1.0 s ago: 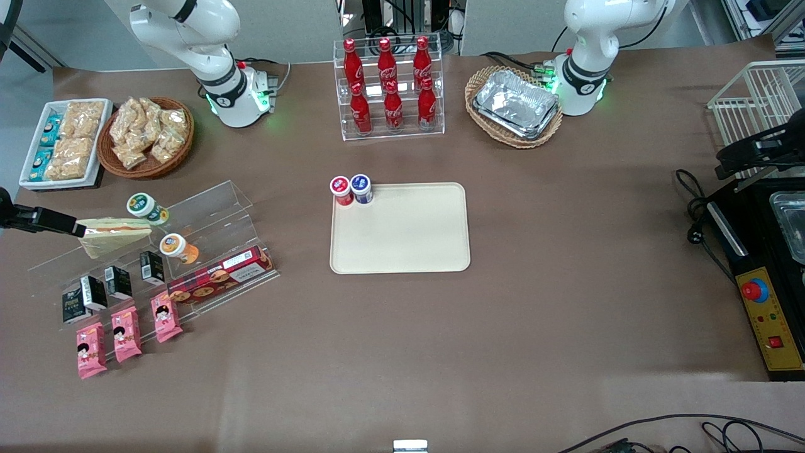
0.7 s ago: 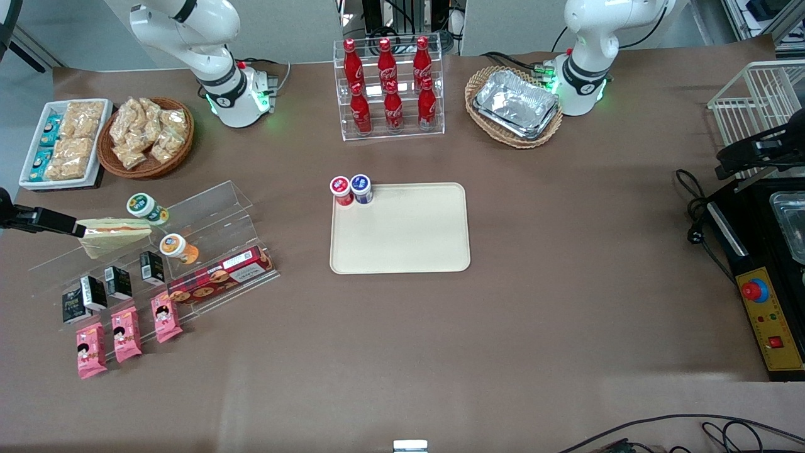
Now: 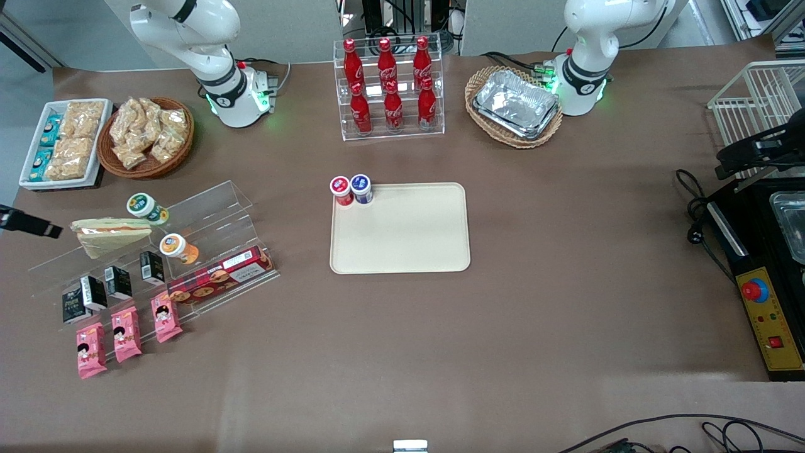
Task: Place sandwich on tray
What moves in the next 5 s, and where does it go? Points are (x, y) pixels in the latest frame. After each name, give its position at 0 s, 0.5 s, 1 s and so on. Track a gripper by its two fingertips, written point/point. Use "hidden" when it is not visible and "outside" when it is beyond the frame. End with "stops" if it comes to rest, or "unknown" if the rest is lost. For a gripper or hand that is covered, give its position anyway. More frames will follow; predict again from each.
triangular sandwich: (111, 234) (111, 234) (111, 234) (111, 234) (111, 234) (111, 234) (111, 234) (92, 237) (66, 242) (73, 251) (141, 268)
gripper: (21, 222)/(60, 233) (10, 205)/(31, 237) (31, 204)/(42, 241) (64, 212)/(72, 248) (80, 210)/(91, 244) (90, 215)/(100, 247) (85, 220)/(94, 246) (69, 229)/(76, 244) (22, 229)/(34, 242) (26, 254)/(47, 259) (107, 275)/(131, 265)

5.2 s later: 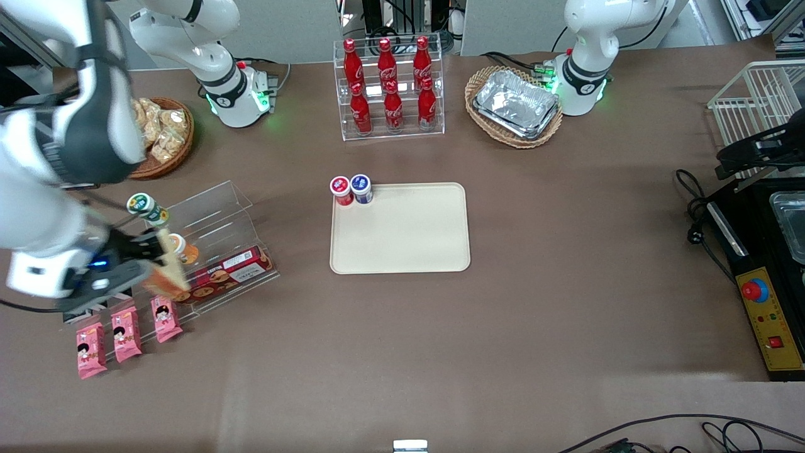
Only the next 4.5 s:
triangular sandwich: (161, 273) (278, 262) (342, 246) (382, 235) (395, 240) stops
gripper: (140, 275)/(162, 263) (269, 263)/(285, 245) (351, 247)/(358, 227) (391, 245)/(393, 227) (404, 246)/(404, 229) (406, 250)/(406, 231) (401, 259)/(406, 227) (352, 262)/(368, 227) (230, 259)/(265, 226) (122, 239)/(171, 216)

